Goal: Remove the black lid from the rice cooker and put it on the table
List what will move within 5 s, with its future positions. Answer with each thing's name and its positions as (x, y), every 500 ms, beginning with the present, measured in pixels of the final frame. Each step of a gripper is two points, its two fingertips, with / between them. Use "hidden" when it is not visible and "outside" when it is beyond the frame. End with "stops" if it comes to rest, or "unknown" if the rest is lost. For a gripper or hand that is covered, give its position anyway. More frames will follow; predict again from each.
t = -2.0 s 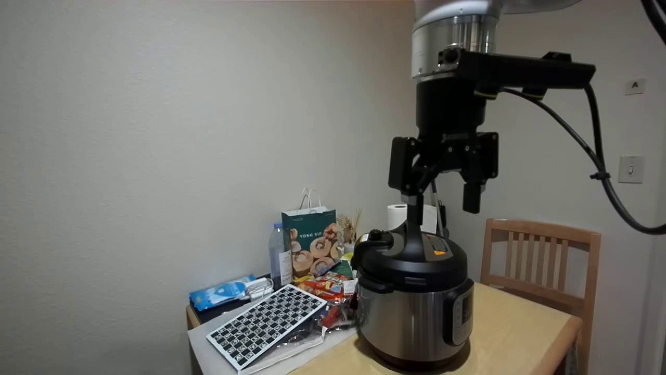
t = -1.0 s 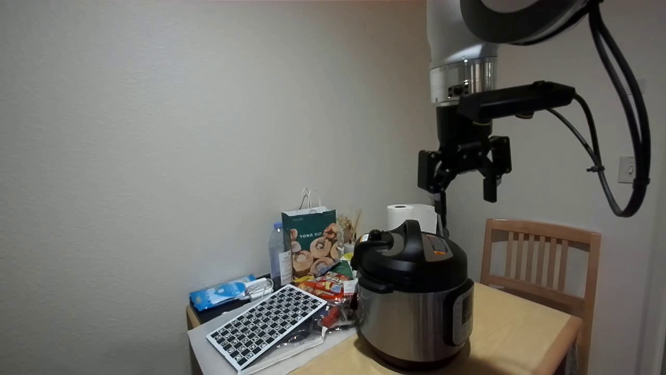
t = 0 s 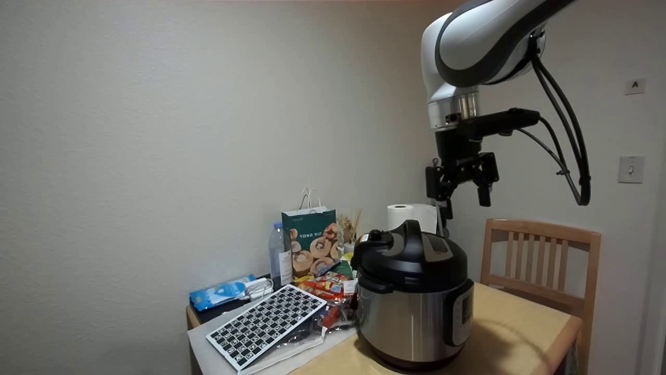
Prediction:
gripper: (484, 206)/(450, 217) (467, 217)/(428, 222) (458, 219)/(419, 222) (446, 225)/(409, 227) (437, 227)/(402, 230) (430, 240)/(404, 242) (422, 241)/(405, 242) (429, 237)/(409, 240) (436, 230)/(402, 235) (423, 237)/(403, 240) (422, 237)/(406, 239)

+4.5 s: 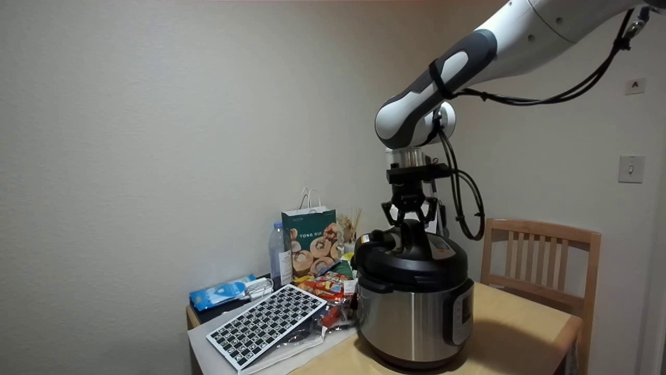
black cooker lid: (411, 255) (411, 255) (413, 252) (412, 252) (413, 252) (414, 252) (415, 252) (417, 251) (418, 249) (419, 237) (421, 228)
gripper: (422, 237)/(404, 240) (422, 237)/(406, 239) (425, 230)/(408, 232) (425, 231)/(406, 234) (419, 234)/(409, 235) (415, 238)/(413, 238) (421, 239)/(419, 239) (431, 237)/(429, 237) (421, 239)/(419, 239) (417, 222)/(415, 221) (424, 212)/(421, 212)

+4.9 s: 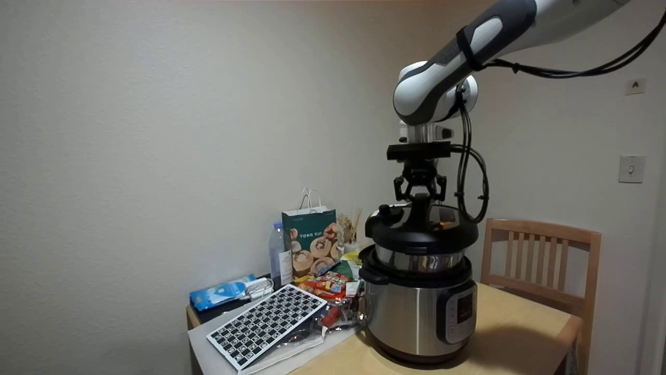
black cooker lid: (421, 227) (418, 234) (411, 233) (409, 233) (416, 234) (427, 234) (444, 228) (463, 222) (494, 226) (525, 230) (539, 247)
gripper: (423, 212)/(421, 212) (417, 217)/(415, 217) (395, 220)/(393, 219) (394, 214)/(392, 213) (398, 227)/(396, 226) (421, 219)/(419, 218) (434, 203)/(432, 202) (443, 207)/(441, 207) (475, 216)/(473, 216) (510, 218)/(508, 217) (510, 223)/(508, 222)

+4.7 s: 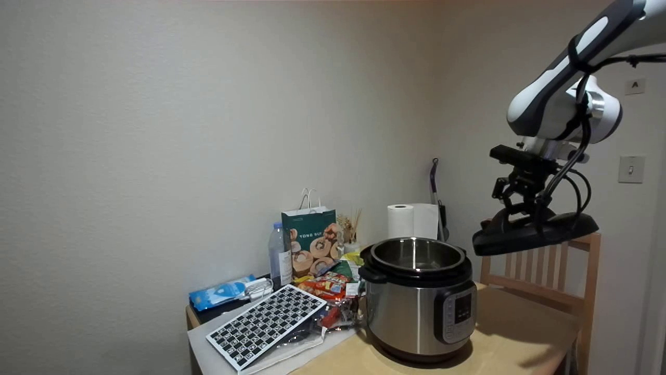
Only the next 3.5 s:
black cooker lid: (535, 231) (541, 255) (545, 277) (531, 284) (518, 290) (507, 297) (508, 305) (509, 311)
gripper: (510, 219)/(508, 218) (512, 235)/(510, 234) (524, 263)/(522, 262) (517, 278)/(515, 277) (493, 277)/(492, 276) (490, 284)/(488, 284) (498, 284)/(485, 280) (503, 267)/(478, 261)

